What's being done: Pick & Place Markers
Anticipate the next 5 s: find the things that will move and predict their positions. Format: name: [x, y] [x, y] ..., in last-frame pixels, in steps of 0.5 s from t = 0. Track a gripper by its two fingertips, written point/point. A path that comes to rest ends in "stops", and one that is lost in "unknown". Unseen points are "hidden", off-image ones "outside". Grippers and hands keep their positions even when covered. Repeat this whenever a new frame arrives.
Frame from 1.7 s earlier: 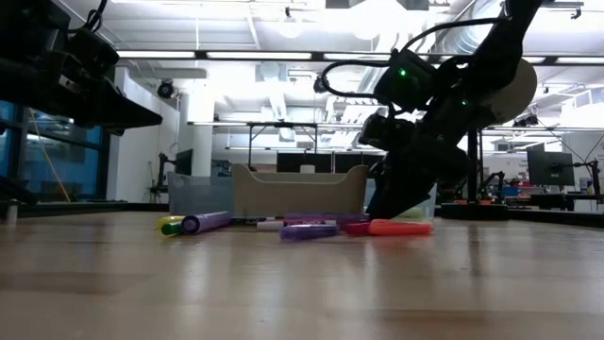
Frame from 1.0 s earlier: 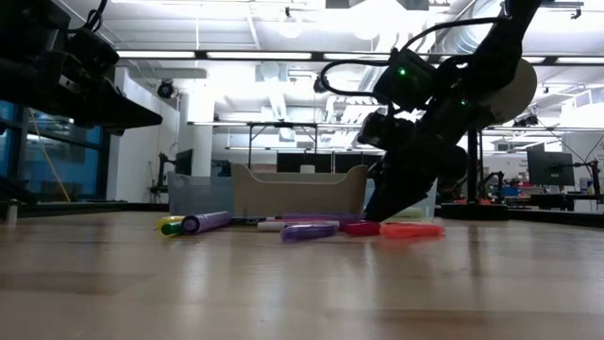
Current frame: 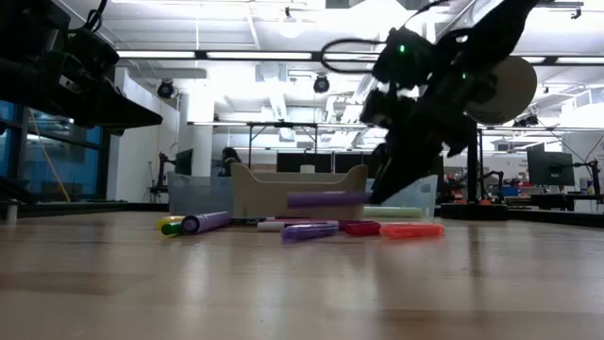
purple highlighter: [329, 199] [330, 155] [332, 131] [351, 145] [366, 155] [370, 159] [364, 165] [366, 181] hidden hidden hidden
robot's right gripper: [372, 201]/[369, 201] [366, 149]/[363, 150] [366, 133]/[365, 133] [380, 145]/[380, 143] [394, 154]/[395, 152] [399, 158]/[399, 157] [389, 169]/[389, 168] [393, 184]/[392, 182] [392, 190]/[391, 189] [394, 192]/[392, 189] [389, 185]/[387, 181]

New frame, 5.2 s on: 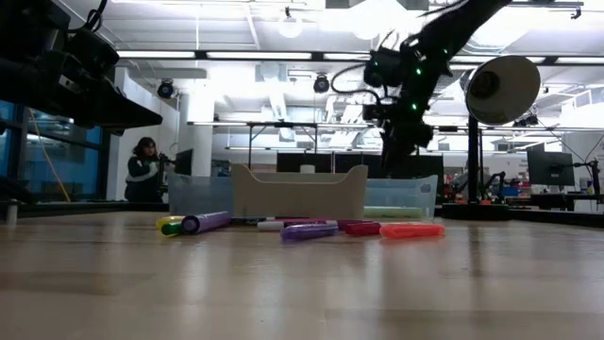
robot's left gripper: [160, 124]/[160, 124] [160, 124]/[160, 124] [160, 124]/[160, 124] [161, 124]/[161, 124] [157, 130]/[154, 126] [162, 134]/[158, 118] [202, 140]/[199, 130] [216, 186]/[234, 176] [200, 194]/[227, 186] [211, 200]/[239, 191] [207, 231]/[237, 225]
robot's right gripper: [385, 174]/[382, 170] [381, 150]/[378, 149] [399, 139]/[393, 141] [407, 111]/[401, 113] [428, 114]/[423, 116] [433, 118]/[427, 120] stops

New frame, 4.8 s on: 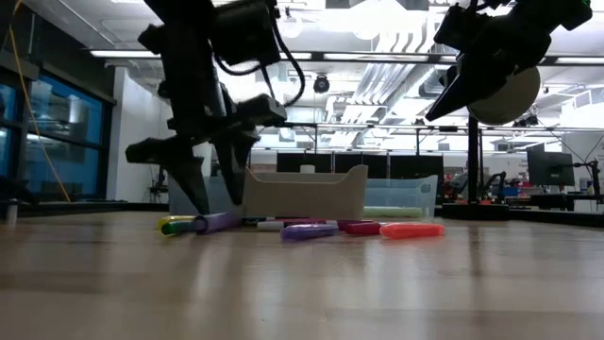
purple highlighter: [217, 222] [218, 222] [217, 222] [213, 213] [233, 172] [294, 105] [346, 67] [348, 62] stops
green Expo marker: [192, 226] [159, 224] [139, 223] stops
yellow highlighter: [178, 222] [168, 221] [162, 220] stops
robot's left gripper: [206, 218]/[236, 211] [204, 232]/[232, 226] [198, 233]/[213, 231] [194, 237]/[203, 236] [217, 176]/[225, 174] [297, 109]/[304, 106] [341, 77]/[347, 73] [344, 73]/[350, 70] stops
robot's right gripper: [433, 116]/[428, 119] [436, 117]/[430, 120] [437, 118]/[431, 121] [438, 119]/[432, 122] [440, 116]/[433, 121] [411, 54]/[402, 62] [384, 31]/[376, 39] [378, 24]/[372, 31] [383, 45]/[377, 53] [389, 18]/[374, 36] [367, 31]/[355, 46]

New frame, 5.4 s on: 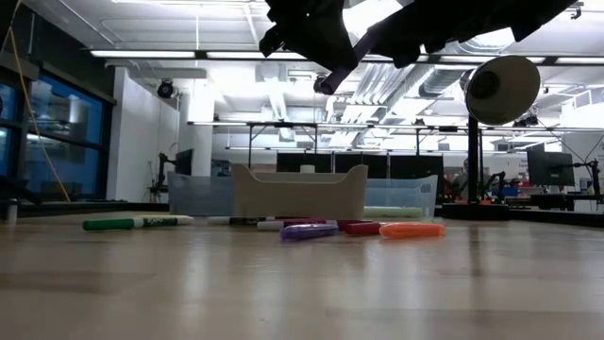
purple highlighter: [350, 59] [352, 59] [353, 70] [356, 85] [358, 101] [361, 113] [358, 133] [357, 165] hidden hidden hidden
robot's left gripper: [346, 71]/[353, 67] [345, 73]/[351, 69] [345, 74]/[357, 65] [292, 85]/[303, 82] [236, 125]/[242, 130] [220, 133]/[227, 135] [208, 113]/[213, 105] [202, 121]/[207, 114] [204, 119]/[209, 111] stops
robot's right gripper: [366, 32]/[356, 44] [363, 36]/[360, 40] [364, 35]/[360, 39] [366, 63]/[363, 66] [364, 82]/[365, 84] [366, 96]/[370, 99] [362, 117]/[366, 120] [357, 153]/[362, 155] [358, 169]/[364, 171] [356, 169]/[364, 171] [346, 158]/[353, 162]

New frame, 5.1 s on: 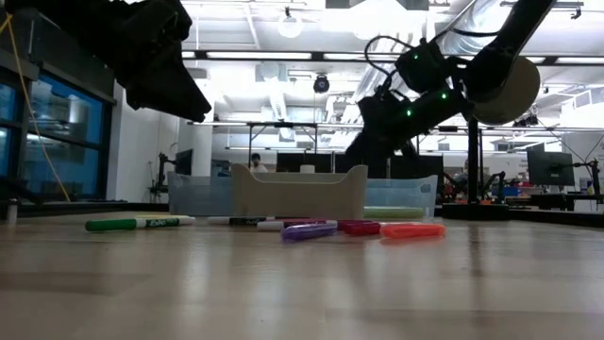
orange highlighter: [412, 230] [412, 230] [412, 230] [412, 230] [412, 230] [413, 230] [414, 230] [419, 231] [400, 219] [345, 165] [313, 131]
robot's right gripper: [345, 154]/[352, 157] [343, 111]/[346, 114] [355, 113]/[354, 115] [391, 153]/[382, 152] [426, 212]/[409, 208] [431, 217]/[413, 213] [432, 238]/[411, 233] [427, 240]/[418, 238] [409, 231]/[403, 229] [350, 170]/[346, 169] [305, 121]/[303, 122]

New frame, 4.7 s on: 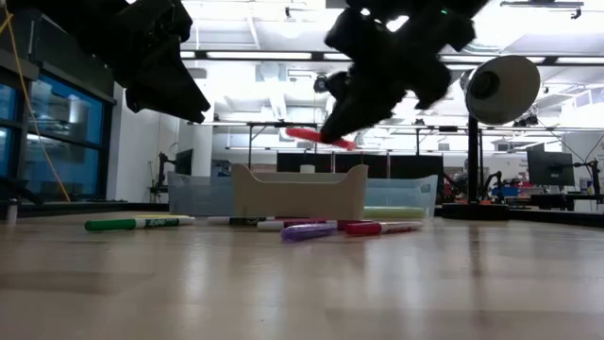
orange highlighter: [321, 139] [308, 127] [307, 145] [306, 164] [306, 179] hidden hidden hidden hidden hidden hidden
robot's right gripper: [322, 140]/[320, 140] [307, 127]/[306, 128] [300, 149]/[300, 149] [299, 173]/[299, 173] [308, 182]/[308, 183] [319, 191]/[319, 191] [324, 194]/[323, 194] [322, 192]/[321, 192] [321, 133]/[320, 136] [334, 83]/[329, 88] [338, 83]/[331, 88]

